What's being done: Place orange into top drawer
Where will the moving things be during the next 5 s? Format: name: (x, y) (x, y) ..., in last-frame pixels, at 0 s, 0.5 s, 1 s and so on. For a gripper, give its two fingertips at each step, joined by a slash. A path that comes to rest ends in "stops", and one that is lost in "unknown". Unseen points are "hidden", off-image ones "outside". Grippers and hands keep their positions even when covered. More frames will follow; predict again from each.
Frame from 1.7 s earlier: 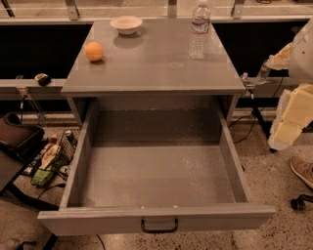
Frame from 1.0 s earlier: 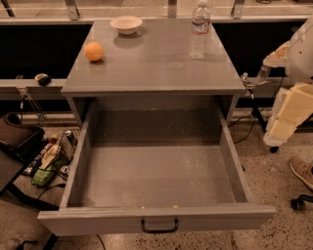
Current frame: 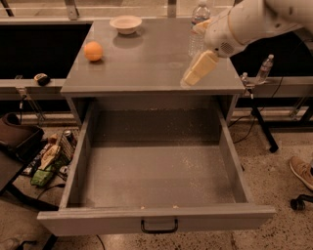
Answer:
orange: (94, 51) (94, 51) (94, 51) (94, 51) (94, 51) (94, 51) (94, 51) (94, 51) (93, 52) (92, 52) (98, 46)
robot gripper: (184, 84)/(193, 28) (167, 78)/(177, 24) (150, 71)/(161, 20) (128, 68)/(142, 22) (106, 65)/(124, 23) (90, 62)/(109, 26) (85, 60)/(103, 33) (81, 59)/(98, 39) (81, 58)/(93, 42) (81, 57)/(88, 45) (88, 50)/(93, 40)

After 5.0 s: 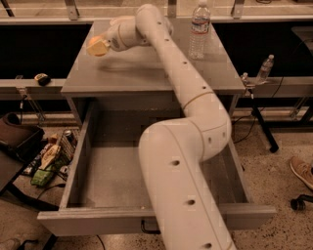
orange: (98, 46) (131, 12) hidden hidden hidden (159, 86) (154, 103) (137, 118) (120, 139) (107, 156) (104, 162)
robot gripper: (88, 50)/(93, 40) (118, 14)/(123, 10) outside outside outside (140, 87)/(147, 78) (136, 105)/(144, 95) (121, 122)/(128, 111) (106, 145)/(114, 132) (95, 163)/(104, 147) (92, 168)/(101, 153)

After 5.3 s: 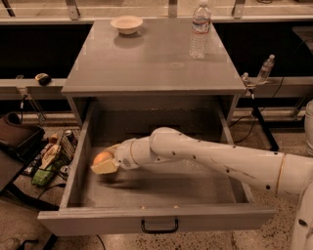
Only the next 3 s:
orange: (104, 163) (104, 166) (103, 177) (109, 171) (106, 169) stops
robot gripper: (91, 169)/(101, 153) (90, 172)/(104, 151) (89, 182)/(114, 142) (89, 181)/(114, 141) (101, 174)/(120, 131) (124, 166)/(137, 120) (162, 163)/(169, 115)

